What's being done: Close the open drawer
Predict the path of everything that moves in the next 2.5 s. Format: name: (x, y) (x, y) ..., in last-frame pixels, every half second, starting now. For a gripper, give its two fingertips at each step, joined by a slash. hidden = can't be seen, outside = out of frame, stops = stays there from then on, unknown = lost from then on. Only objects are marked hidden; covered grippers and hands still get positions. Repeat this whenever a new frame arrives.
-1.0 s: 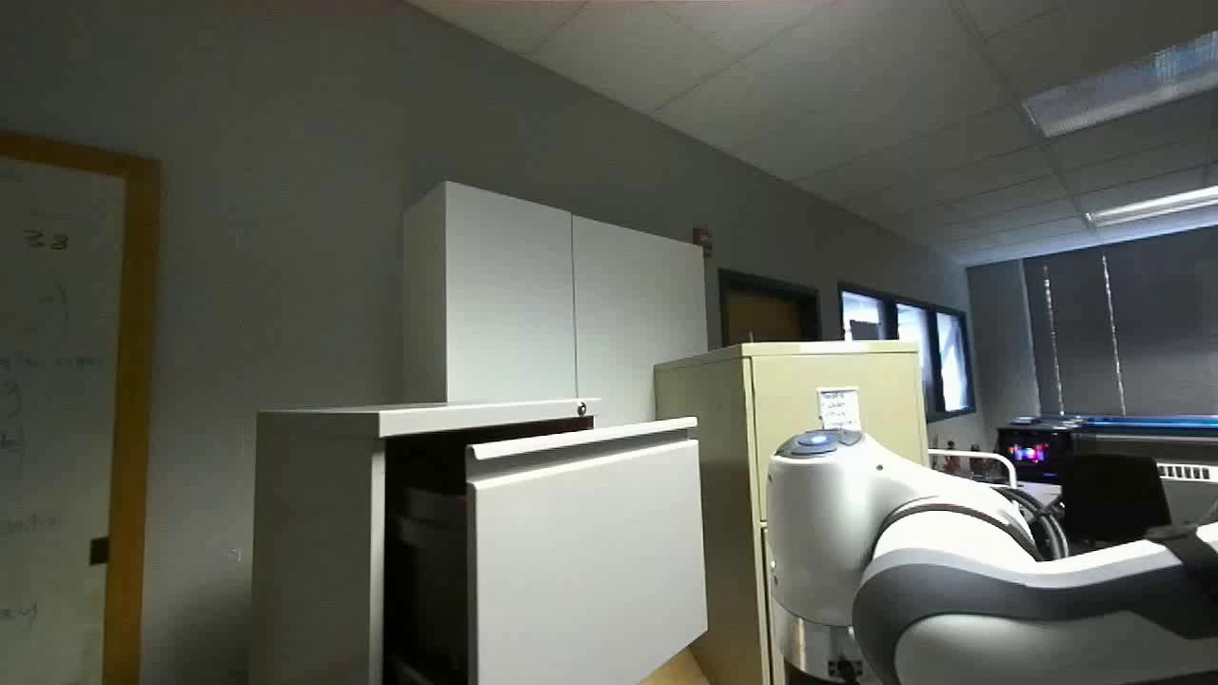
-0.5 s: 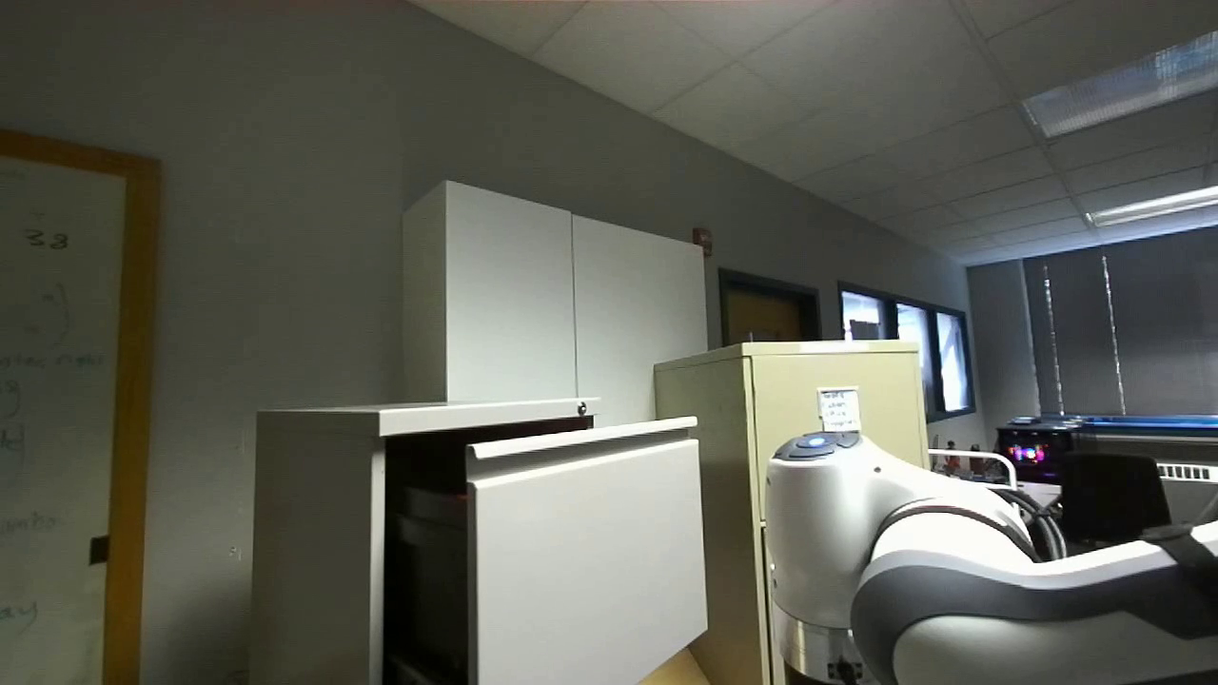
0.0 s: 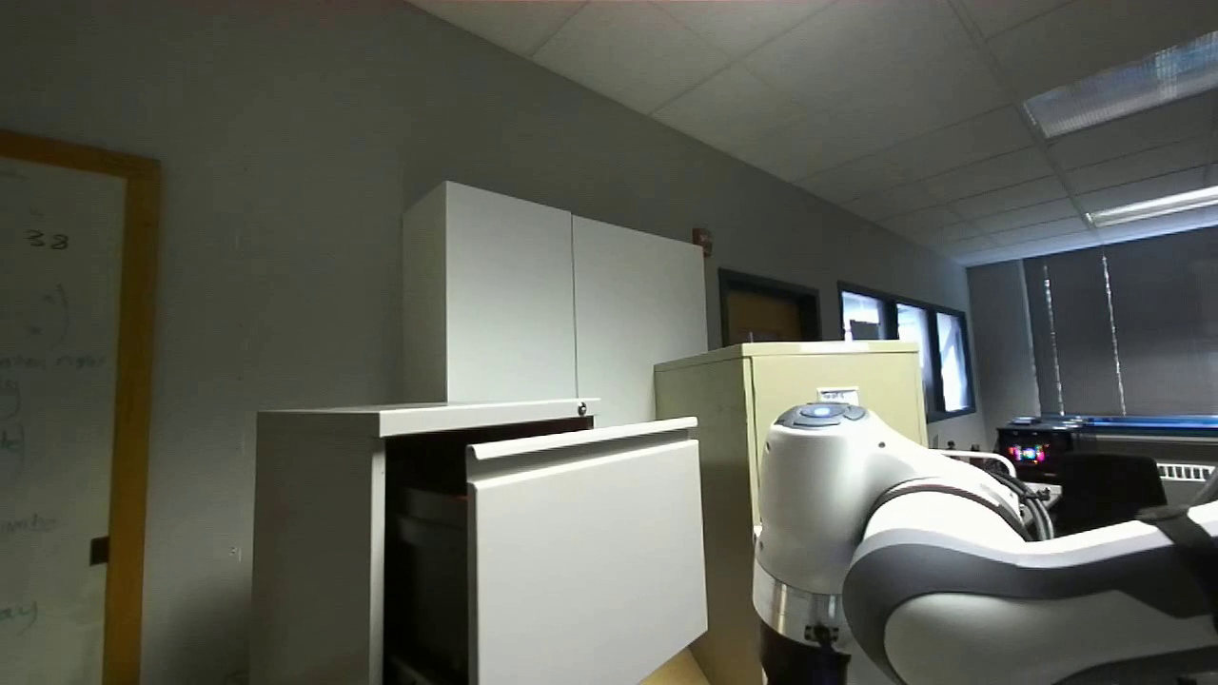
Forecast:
light grey cabinet drawer: (552, 558) (552, 558) (552, 558) (552, 558) (540, 556) (527, 554)
gripper: outside (711, 625)/(669, 658) (627, 557)/(613, 563) (554, 476)/(553, 476) (531, 456)/(531, 456) (511, 453)/(511, 453)

